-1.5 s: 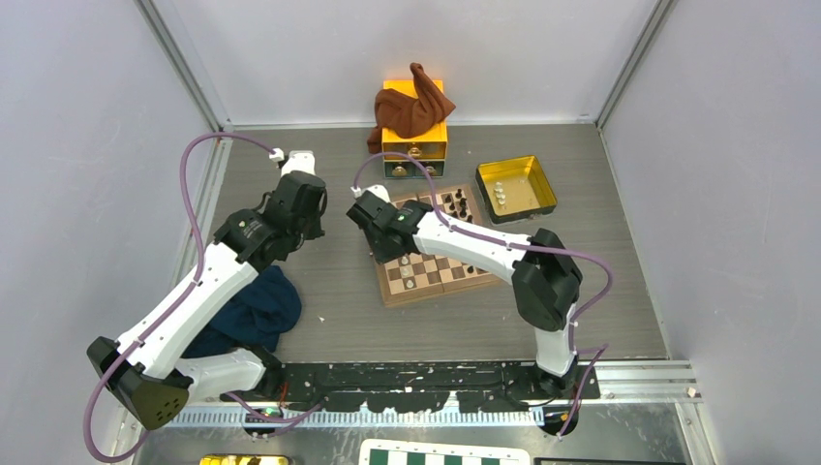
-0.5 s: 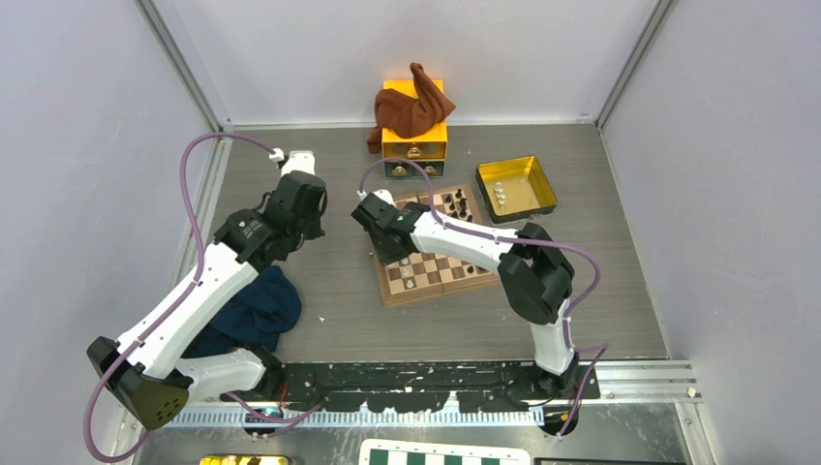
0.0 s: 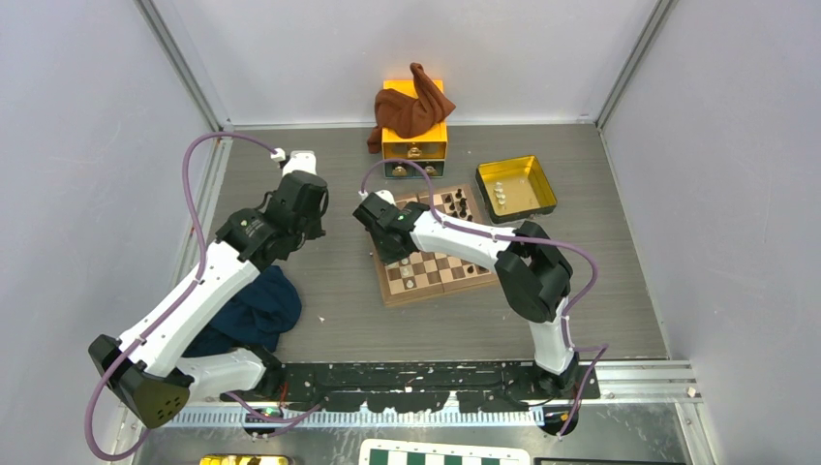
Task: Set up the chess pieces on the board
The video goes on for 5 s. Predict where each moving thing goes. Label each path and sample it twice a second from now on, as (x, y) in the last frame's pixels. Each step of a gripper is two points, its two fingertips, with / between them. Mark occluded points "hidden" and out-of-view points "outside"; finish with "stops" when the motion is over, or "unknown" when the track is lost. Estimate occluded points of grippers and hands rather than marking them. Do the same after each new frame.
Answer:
robot's left gripper: (306, 219)/(314, 219) (306, 219)/(314, 219) (306, 218)/(315, 218) (304, 214)/(324, 214) (295, 210)/(337, 211) stops
robot's right gripper: (390, 259)/(393, 258) (389, 260)/(396, 257) (387, 253)/(394, 250) (419, 189)/(432, 187) (483, 158)/(501, 162) (487, 171)/(505, 176) (488, 177)/(505, 182) (490, 181)/(504, 185) (494, 185)/(502, 187) (498, 187)/(500, 188) (501, 187)/(503, 187)

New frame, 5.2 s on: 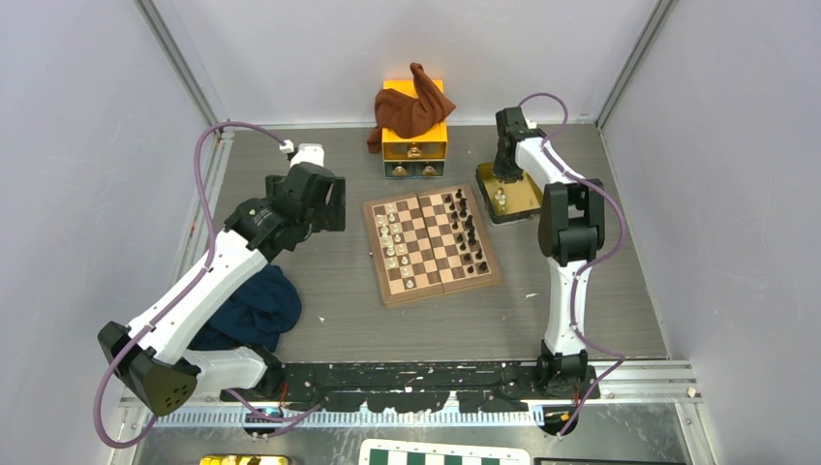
white chess piece: (502, 181) hidden hidden hidden hidden hidden hidden hidden hidden hidden (394, 274)
robot's left gripper: (291, 212)/(336, 213) (290, 214)/(334, 215) (288, 214)/(332, 215) (280, 216)/(325, 215) (277, 219)/(322, 218) stops
robot's right gripper: (503, 181)/(506, 182) (502, 160)/(504, 161) (427, 221)/(430, 221) (397, 262)/(399, 261) (394, 270)/(396, 269) (396, 272)/(399, 271) (395, 273)/(397, 271) (395, 273)/(397, 271) (393, 275)/(396, 273) (390, 278)/(398, 272) (387, 272)/(396, 267)

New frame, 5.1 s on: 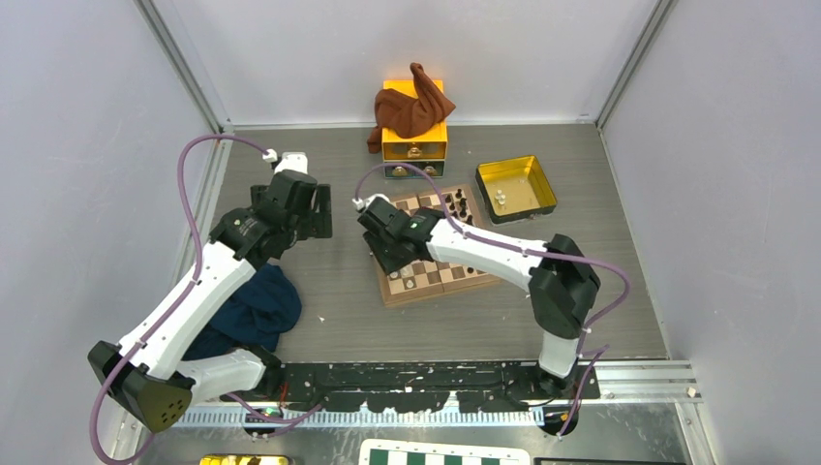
robot's right gripper: (387, 266)/(397, 260) (444, 181)/(460, 179) (494, 179)/(508, 181) (497, 187)/(510, 190) (496, 183)/(508, 186) (494, 186)/(503, 188) (494, 187)/(503, 189) (495, 191)/(503, 193) (497, 196)/(502, 197) (499, 189)/(502, 190) (499, 172)/(503, 173)

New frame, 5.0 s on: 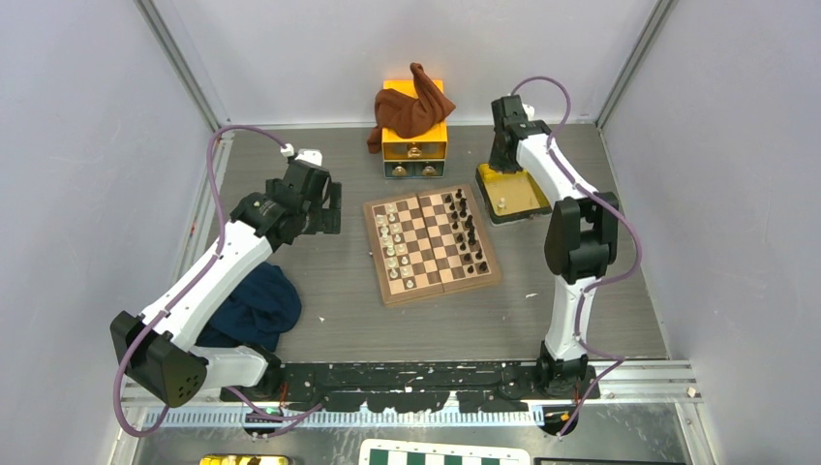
robot's left gripper: (288, 219)/(330, 221) (289, 221)/(331, 222) (287, 223)/(329, 224) (287, 224)/(329, 225) (287, 226)/(329, 228) (287, 228)/(329, 229) (287, 228)/(329, 229) (317, 208)/(355, 212) (364, 207)/(395, 215) (393, 205)/(413, 212) (402, 211)/(416, 216)
robot's right gripper: (498, 171)/(502, 171) (442, 178)/(446, 178) (417, 199)/(421, 198) (412, 208)/(416, 207) (406, 216)/(410, 215) (403, 219)/(408, 218) (403, 221)/(412, 218) (409, 180)/(421, 178) (476, 160)/(488, 161) (489, 167)/(501, 169) (501, 168)/(513, 170)

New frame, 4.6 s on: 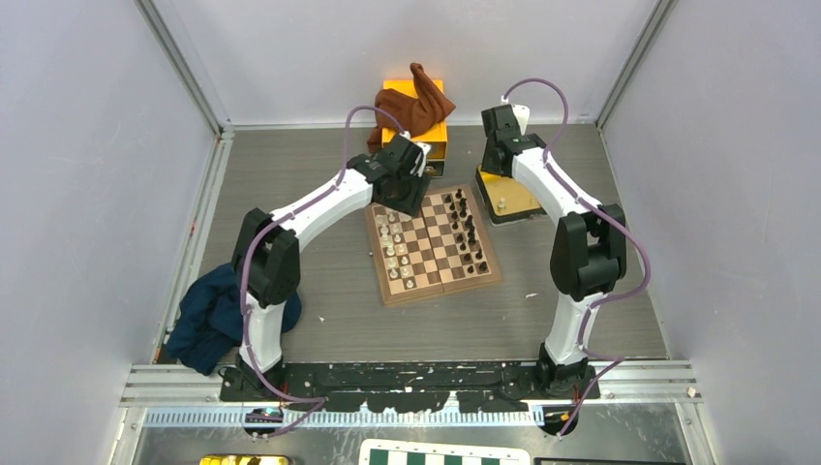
white chess piece: (405, 215) (405, 215) (405, 215) (405, 215) (405, 215) (405, 215) (403, 213) (395, 208) (379, 201) stops
robot's left gripper: (399, 206)/(417, 213) (403, 211)/(415, 216) (403, 211)/(415, 215) (403, 212)/(412, 216) (404, 213)/(410, 215) (405, 213)/(409, 215) (402, 213)/(405, 214) (400, 202)/(403, 203) (379, 192)/(383, 193) (373, 195)/(377, 195) (375, 197)/(378, 198)

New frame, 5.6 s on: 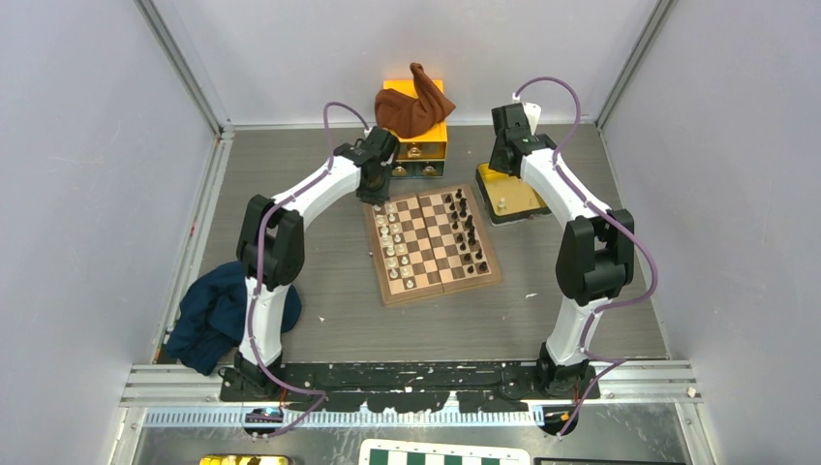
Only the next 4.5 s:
robot's left gripper: (375, 203)/(379, 203) (376, 205)/(379, 205) (376, 207)/(380, 207) (377, 207)/(381, 207) (377, 208)/(382, 209) (374, 207)/(383, 208) (371, 203)/(382, 204) (358, 188)/(375, 189) (350, 193)/(369, 195) (349, 196)/(368, 198)
robot's right gripper: (501, 166)/(513, 169) (501, 166)/(513, 169) (501, 166)/(513, 169) (501, 166)/(513, 169) (501, 166)/(513, 169) (501, 166)/(512, 169) (500, 170)/(513, 173) (504, 182)/(516, 185) (499, 194)/(511, 197) (500, 196)/(511, 199)

